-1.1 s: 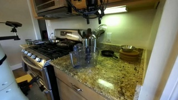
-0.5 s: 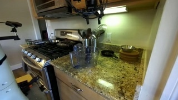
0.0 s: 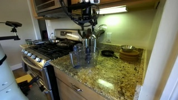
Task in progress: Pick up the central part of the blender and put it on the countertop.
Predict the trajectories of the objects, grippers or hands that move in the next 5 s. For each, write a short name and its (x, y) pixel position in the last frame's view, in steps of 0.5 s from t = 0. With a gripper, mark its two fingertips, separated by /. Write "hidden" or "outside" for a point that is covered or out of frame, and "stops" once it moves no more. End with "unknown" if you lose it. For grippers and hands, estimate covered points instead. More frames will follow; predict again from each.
dark blender blade shaft: (88, 55) (88, 55) (88, 55) (88, 55) (88, 55) (88, 55) (88, 55) (88, 54) (88, 49) (89, 42) (98, 41)
gripper: (93, 31)/(84, 31) (91, 40)/(82, 39) (91, 41)/(82, 40) (91, 45)/(83, 43) (91, 48)/(84, 46) (91, 50)/(85, 48) (89, 51)/(86, 50) (89, 50)/(86, 49) (88, 44)/(84, 43) (90, 36)/(86, 35) (100, 33)/(96, 32)

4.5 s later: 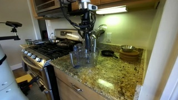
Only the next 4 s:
dark blender blade shaft: (88, 42) (97, 41) (104, 44) (106, 53) (106, 59) (106, 60) (106, 61) stops
gripper: (89, 36)/(86, 36) (99, 33)/(95, 32) (107, 39)/(103, 38) (109, 50)/(105, 49) (108, 57)/(105, 55) (109, 59)/(105, 56) (110, 51)/(103, 48) (101, 39)/(93, 37) (93, 36)/(84, 35)

